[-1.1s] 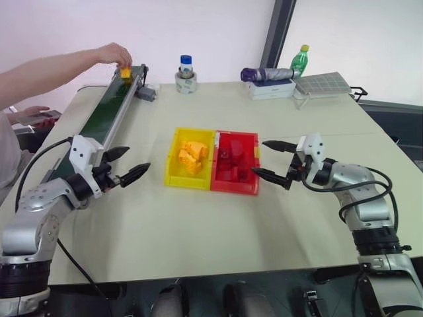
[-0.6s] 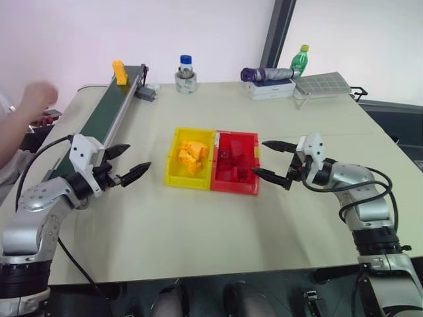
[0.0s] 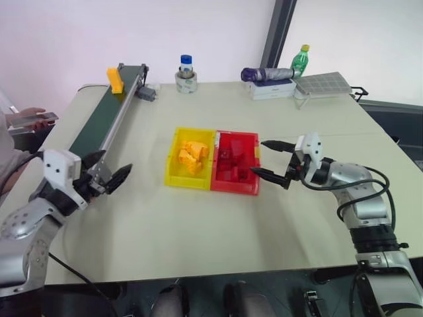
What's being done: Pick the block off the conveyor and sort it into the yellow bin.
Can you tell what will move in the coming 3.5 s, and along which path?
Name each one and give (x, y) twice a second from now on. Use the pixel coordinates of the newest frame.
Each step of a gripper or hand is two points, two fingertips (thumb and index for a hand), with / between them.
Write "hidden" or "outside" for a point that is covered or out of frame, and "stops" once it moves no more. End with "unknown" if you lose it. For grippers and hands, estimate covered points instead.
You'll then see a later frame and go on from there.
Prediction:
yellow block: (116, 81) (112, 89) (104, 98) (99, 107) (91, 117) (82, 128) (87, 134) (189, 140)
left gripper: (106, 151)/(132, 164) (52, 164)/(86, 169) (40, 162)/(75, 163) (38, 154)/(74, 155) (50, 141)/(83, 143) (69, 127)/(98, 129) (75, 131)/(96, 131) (183, 135)/(199, 139)
hand on the left: (46, 110)/(48, 124) (46, 113)/(48, 127) (44, 113)/(45, 126) (43, 108)/(45, 124) (40, 105)/(42, 121) (36, 104)/(40, 120) (39, 104)/(41, 120) (37, 106)/(39, 124)

